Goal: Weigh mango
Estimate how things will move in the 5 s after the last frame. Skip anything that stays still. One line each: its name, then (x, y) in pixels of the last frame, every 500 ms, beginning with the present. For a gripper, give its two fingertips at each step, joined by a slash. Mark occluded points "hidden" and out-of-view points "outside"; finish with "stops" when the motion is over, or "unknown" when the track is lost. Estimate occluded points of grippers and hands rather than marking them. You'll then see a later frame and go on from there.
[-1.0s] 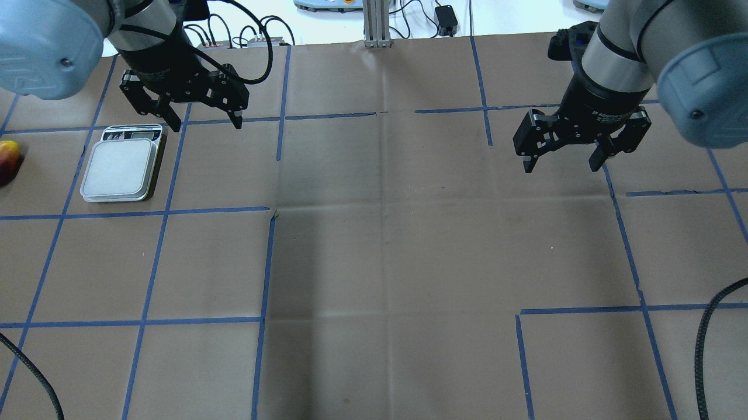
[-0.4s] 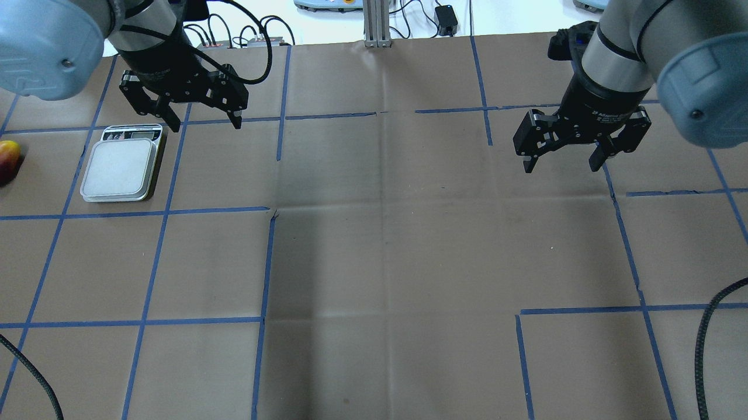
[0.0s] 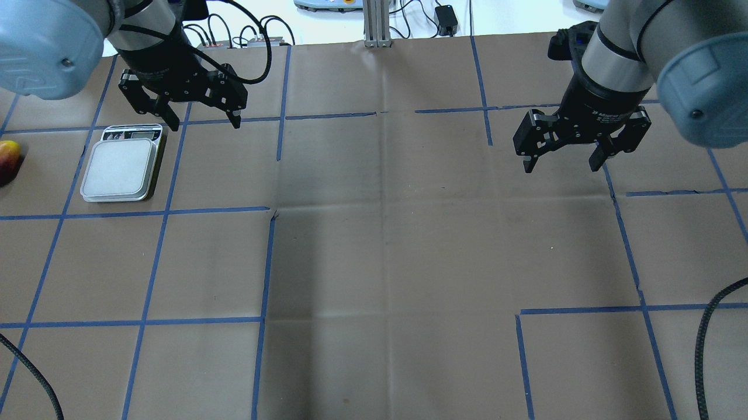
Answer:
red-yellow mango: (5, 162) (5, 162) (5, 162) (5, 162) (5, 162) (5, 162) (5, 162) (14, 157) (29, 150) (50, 145) (95, 153)
left gripper: (175, 131)/(237, 128) (165, 129)/(227, 126) (110, 128)/(169, 125) (50, 131)/(98, 129) (0, 145)/(18, 145) outside (0, 155)/(14, 160) (8, 150)/(25, 156) (20, 142)/(42, 149) (38, 137)/(64, 145) (84, 146)/(108, 154)

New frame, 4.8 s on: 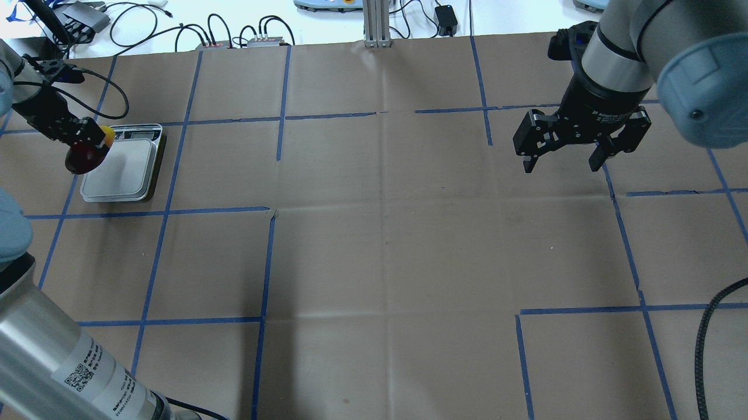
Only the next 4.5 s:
red-yellow mango: (90, 150) (105, 157) (112, 157) stops
left gripper: (78, 144)/(103, 152) (95, 150)/(119, 159) (102, 150)/(128, 158) (112, 139)/(149, 144) (121, 128)/(170, 130) (131, 118)/(191, 117) (165, 136)/(226, 136) (174, 143)/(235, 142) stops

